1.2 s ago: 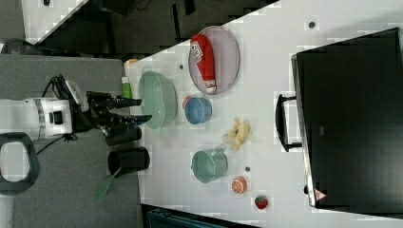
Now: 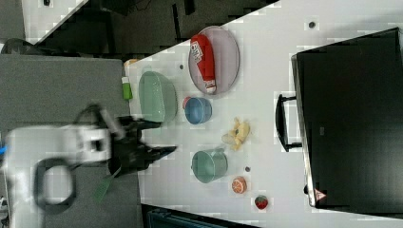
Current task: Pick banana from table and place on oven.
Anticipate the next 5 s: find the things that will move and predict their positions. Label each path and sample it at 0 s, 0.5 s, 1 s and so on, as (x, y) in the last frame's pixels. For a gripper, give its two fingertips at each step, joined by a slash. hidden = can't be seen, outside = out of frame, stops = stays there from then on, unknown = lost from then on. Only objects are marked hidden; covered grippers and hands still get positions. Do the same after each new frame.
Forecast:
yellow peeled banana toy: (237, 134) (237, 134) (237, 134) (236, 134) (221, 129) (206, 124) (225, 125) (258, 127) (291, 130) (310, 129) (323, 125)
black robot gripper: (161, 124)/(177, 147) (193, 121)/(208, 143) (219, 122)/(232, 142) (229, 127)/(241, 146) (216, 125)/(227, 140) (202, 124)/(213, 134) (221, 125)/(231, 135) (251, 127)/(262, 139) (282, 130)/(292, 144) (278, 129)/(294, 147) (257, 127)/(282, 150)

